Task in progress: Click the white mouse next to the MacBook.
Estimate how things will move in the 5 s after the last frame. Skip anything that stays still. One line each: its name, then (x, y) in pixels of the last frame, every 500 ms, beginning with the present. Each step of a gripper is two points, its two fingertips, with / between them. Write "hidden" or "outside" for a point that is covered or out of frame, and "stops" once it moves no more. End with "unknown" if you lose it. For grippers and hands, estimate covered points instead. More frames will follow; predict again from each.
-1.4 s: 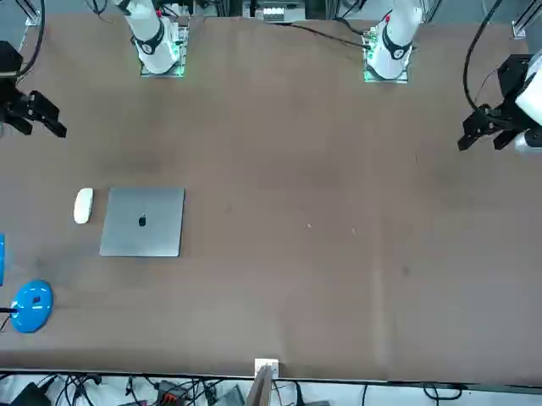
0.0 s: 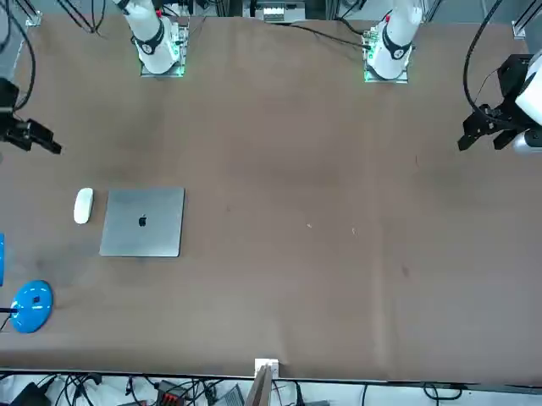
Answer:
left gripper: (59, 152)/(28, 150) (66, 162)/(44, 160) (72, 172)/(59, 170) (74, 178)/(67, 176) (77, 182)/(72, 181) (84, 186)/(80, 186) (86, 192)/(82, 191) (89, 193)/(85, 192) (91, 193)/(86, 193) stops

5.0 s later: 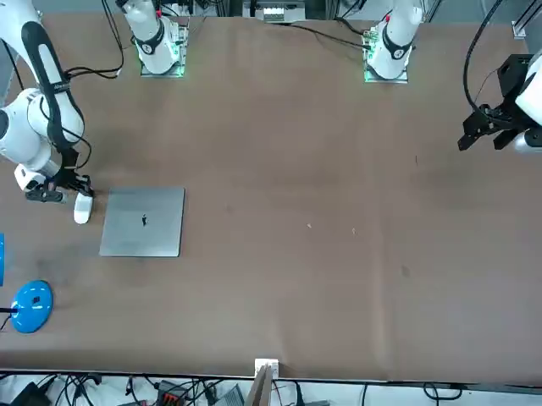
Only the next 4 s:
left gripper: (93, 196)/(89, 195) (93, 196)/(89, 195) (91, 196)/(87, 195) (81, 191)/(75, 191) (58, 181)/(46, 181) (41, 172)/(17, 171) (37, 163)/(3, 163) (47, 153)/(10, 156) (60, 142)/(23, 142)

